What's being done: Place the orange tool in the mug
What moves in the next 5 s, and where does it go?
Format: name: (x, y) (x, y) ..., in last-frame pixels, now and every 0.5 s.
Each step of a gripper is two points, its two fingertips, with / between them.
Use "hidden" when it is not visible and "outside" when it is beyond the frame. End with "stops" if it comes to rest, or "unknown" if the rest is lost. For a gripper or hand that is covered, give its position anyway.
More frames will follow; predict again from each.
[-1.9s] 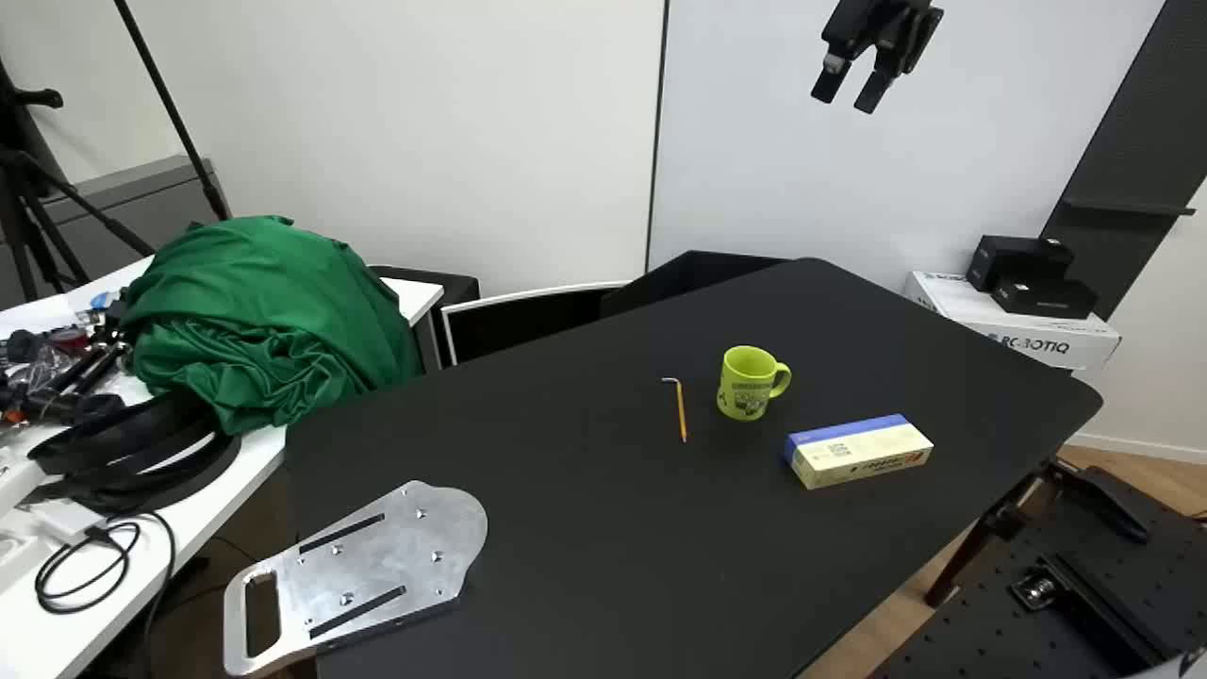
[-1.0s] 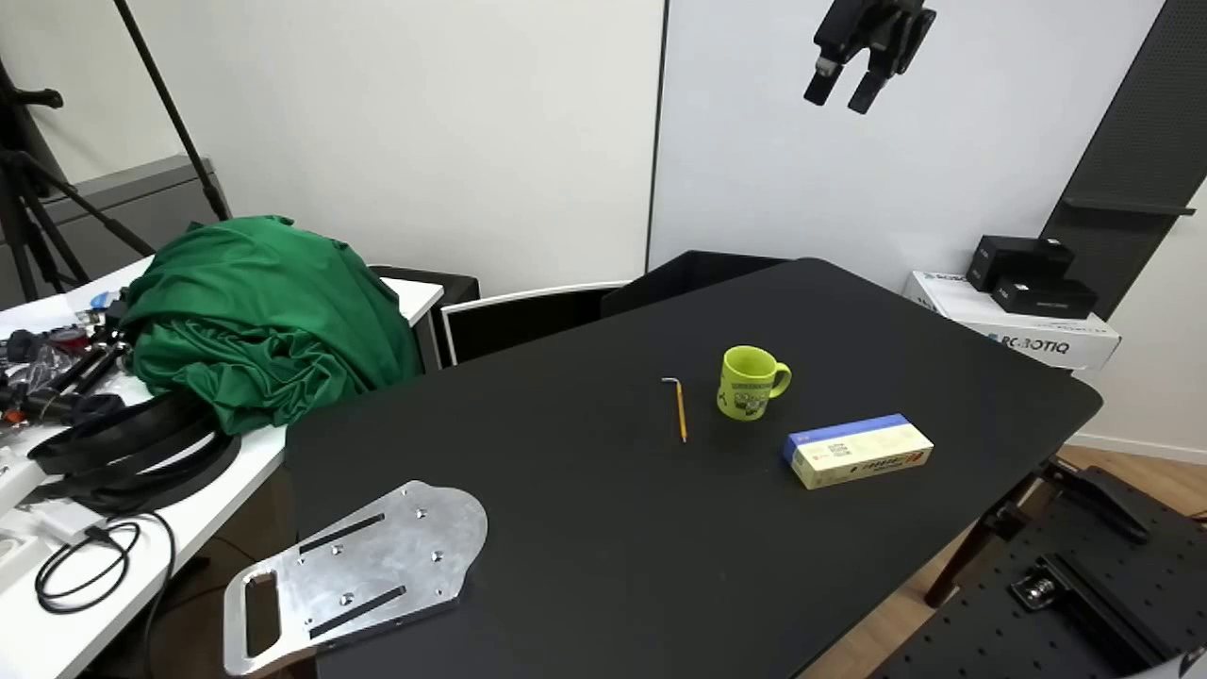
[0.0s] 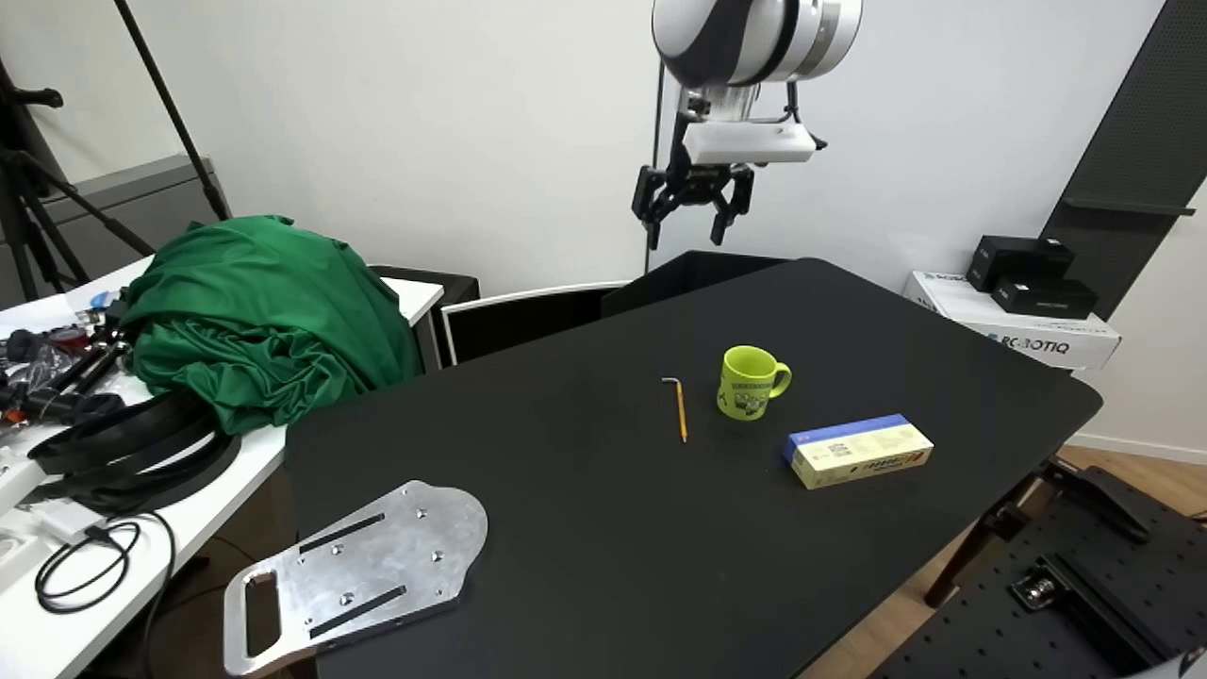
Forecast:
gripper: (714, 241)/(655, 246) (697, 304)/(637, 302) (697, 303)/(637, 301) (697, 313)/(639, 311) (705, 333)/(651, 331) (709, 364)/(657, 361) (709, 389)/(658, 386) (705, 406)/(654, 403) (703, 424)/(652, 421) (684, 427)/(654, 425) (671, 423)/(662, 423)

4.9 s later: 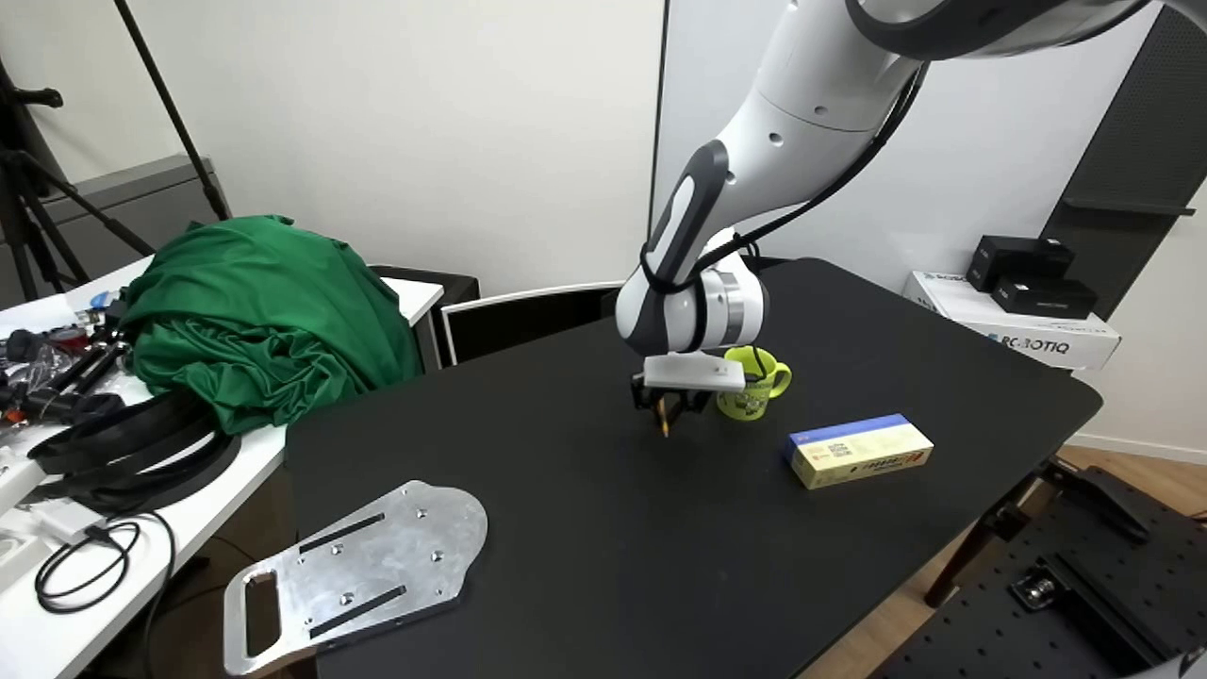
orange hex key tool: (662, 404) (654, 385) (645, 328) (683, 313) (720, 298) (739, 305) (745, 326) (751, 346) (754, 358) (751, 367) (748, 376)
gripper: (671, 423)/(662, 423) (662, 406)/(652, 405) (652, 350)/(642, 348) (694, 316)/(684, 314) (732, 309)/(721, 305) (746, 305)/(737, 299) (744, 329)/(736, 322) (746, 342)/(738, 335) (751, 353)/(744, 346) (748, 369)/(737, 358) (716, 338)/(684, 308)

